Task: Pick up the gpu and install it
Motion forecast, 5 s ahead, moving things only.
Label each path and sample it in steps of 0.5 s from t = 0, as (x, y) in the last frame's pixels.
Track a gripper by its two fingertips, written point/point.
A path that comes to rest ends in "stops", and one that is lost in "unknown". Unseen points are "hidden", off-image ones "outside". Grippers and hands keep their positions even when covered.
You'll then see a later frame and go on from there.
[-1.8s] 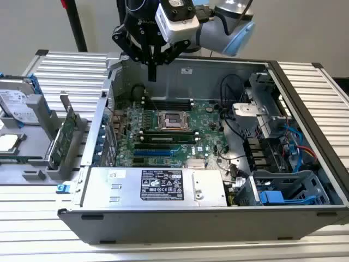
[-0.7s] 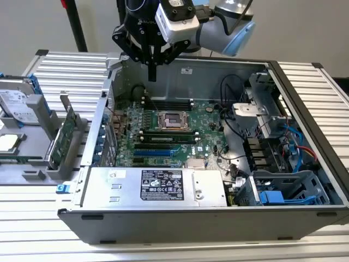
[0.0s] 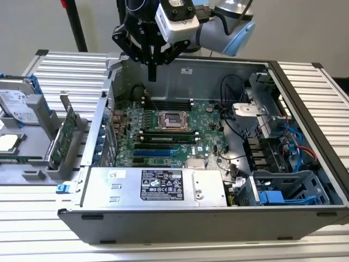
gripper: (152, 79)/(152, 79) (151, 79)/(151, 79) (148, 79)/(148, 79) (144, 79)/(144, 79) (141, 79)/(141, 79) (139, 79)/(139, 79) (136, 78)/(136, 78) (133, 78)/(133, 78) (130, 78)/(130, 78) (127, 78)/(127, 78) (124, 78)/(124, 78)

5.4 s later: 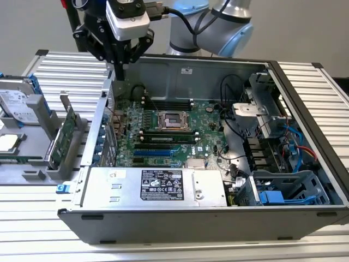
gripper: (121, 78)/(121, 78) (117, 78)/(117, 78) (114, 78)/(114, 78) (112, 78)/(112, 78) (108, 77)/(108, 77) (105, 77)/(105, 77) (101, 77)/(101, 77) (99, 77)/(99, 77) (95, 77)/(95, 77) (92, 77)/(92, 77) (89, 77)/(89, 77)

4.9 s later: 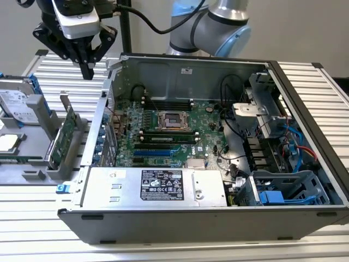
gripper: (89, 77)/(89, 77) (86, 77)/(86, 77) (83, 77)/(83, 77) (80, 77)/(80, 77) (77, 76)/(77, 76) (74, 76)/(74, 76) (70, 76)/(70, 76) (66, 76)/(66, 76) (62, 76)/(62, 76) (57, 76)/(57, 76) (53, 76)/(53, 76)

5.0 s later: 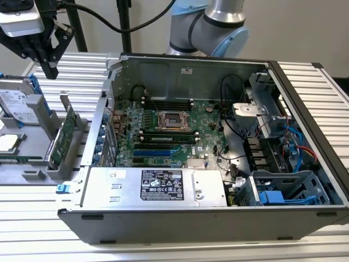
gripper: (53, 76)/(53, 76) (49, 76)/(49, 76) (46, 76)/(46, 76) (42, 76)/(42, 76) (38, 75)/(38, 75) (35, 75)/(35, 75) (31, 75)/(31, 75) (29, 75)/(29, 75) stops

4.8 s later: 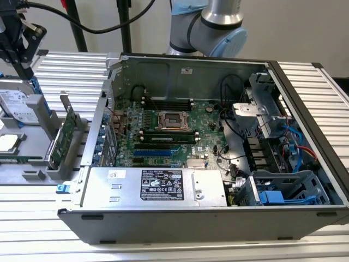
gripper: (27, 76)/(27, 76) (26, 78)/(26, 78) (25, 80)/(25, 80) (24, 81)/(24, 81) (23, 83)/(23, 83) (22, 85)/(22, 85) (22, 87)/(22, 87) stops

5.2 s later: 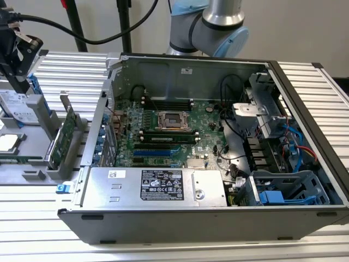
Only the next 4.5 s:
gripper: (23, 89)/(23, 89) (45, 85)/outside (45, 85)/outside (45, 85)/outside (45, 85)/outside (47, 86)/outside (49, 87)/outside (50, 89)/outside (52, 91)/(1, 88) (53, 93)/(3, 90)

